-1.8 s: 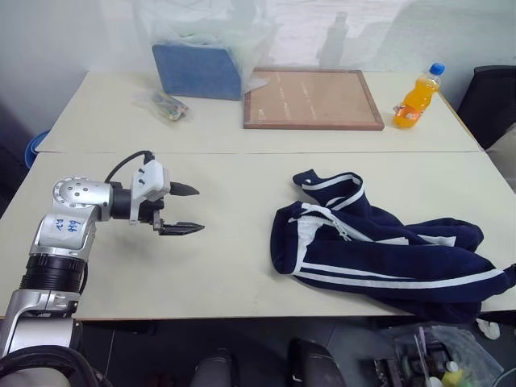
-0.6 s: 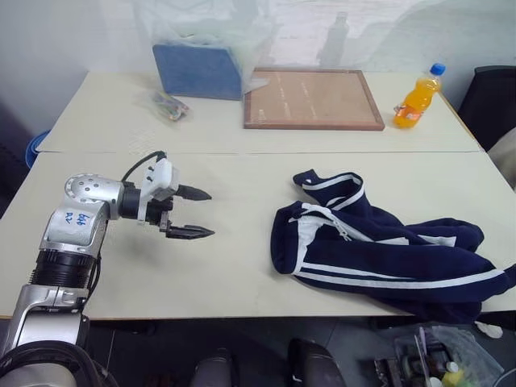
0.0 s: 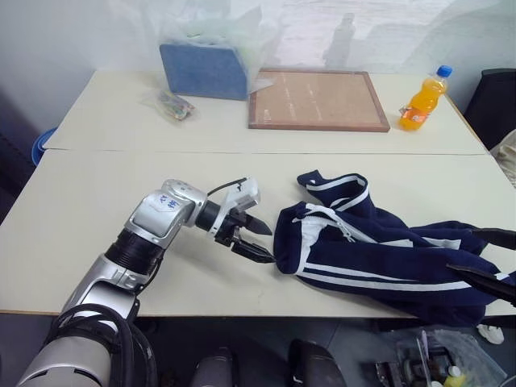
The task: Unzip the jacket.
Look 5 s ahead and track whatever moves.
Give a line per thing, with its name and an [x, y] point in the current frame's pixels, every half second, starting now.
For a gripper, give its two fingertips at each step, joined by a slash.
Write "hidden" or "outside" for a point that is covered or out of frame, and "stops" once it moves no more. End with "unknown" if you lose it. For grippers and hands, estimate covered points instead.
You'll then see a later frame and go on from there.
navy zip jacket with white stripes: [381, 251] [381, 251] [381, 251] [382, 252] [365, 251] [343, 249] [344, 253] [343, 263] [342, 267] [337, 263] [332, 260]
white paper tags: [393, 242] [393, 242] [393, 242] [393, 242] [369, 246] [339, 251] [344, 255] [345, 258] [344, 259] [348, 264] [350, 267]
left gripper: [272, 234]/[276, 260] [290, 235]/[298, 262] [305, 234]/[313, 256] [290, 234]/[293, 243] [258, 231]/[258, 235] [224, 228]/[223, 232] [231, 229]/[230, 234] [236, 230]/[235, 234] [234, 226]/[236, 238] [255, 206]/[255, 227] [273, 209]/[271, 223]
right gripper: [471, 231]/[446, 265] [463, 223]/[436, 257] [456, 216]/[428, 252] [459, 216]/[430, 251] [449, 241]/[426, 281] [430, 280]/[418, 326] [434, 312]/[431, 325] [416, 351]/[414, 356] [419, 305]/[413, 331] [424, 239]/[420, 270] [418, 226]/[418, 240]

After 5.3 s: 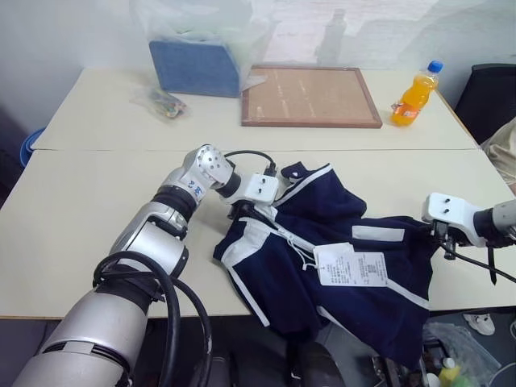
navy zip jacket with white stripes: [329, 258] [304, 249] [276, 238] [276, 238] [279, 237] [284, 235] [284, 235] [286, 236] [290, 237] [293, 238] [297, 238]
white paper tags: [349, 266] [318, 243] [282, 217] [283, 218] [290, 220] [299, 223] [292, 210] [355, 192] [436, 192] [430, 192] [466, 172]
left gripper: [276, 224]/[274, 227] [245, 219]/[243, 222] [210, 214]/[208, 217] [199, 210]/[194, 228] [203, 209]/[196, 238] [231, 216]/[226, 245] [231, 213]/[231, 241] [232, 213]/[232, 241] [234, 209]/[233, 238] [236, 205]/[234, 235] [237, 207]/[238, 236]
right gripper: [414, 230]/[414, 234] [374, 205]/[374, 209] [328, 178]/[328, 182] [348, 172]/[344, 192] [349, 176]/[341, 208] [310, 199]/[303, 231] [293, 202]/[294, 206] [350, 194]/[351, 197] [441, 201]/[441, 205] [433, 200]/[434, 204] [469, 181]/[470, 185]

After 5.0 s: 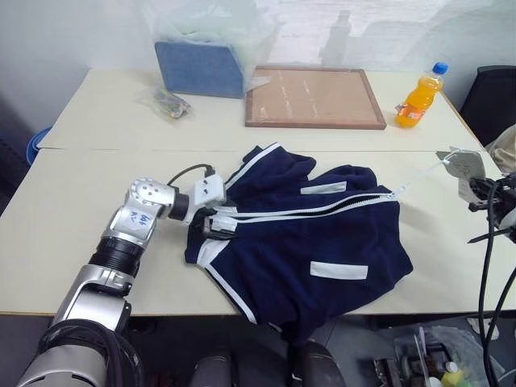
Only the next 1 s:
white paper tags: [466, 172] [454, 195] [426, 223]
left gripper: [237, 207]/[238, 236] [220, 205]/[220, 236] [195, 200]/[195, 232]
right gripper: [469, 181]/[470, 185] [475, 193]/[471, 205] [468, 208]/[458, 230]

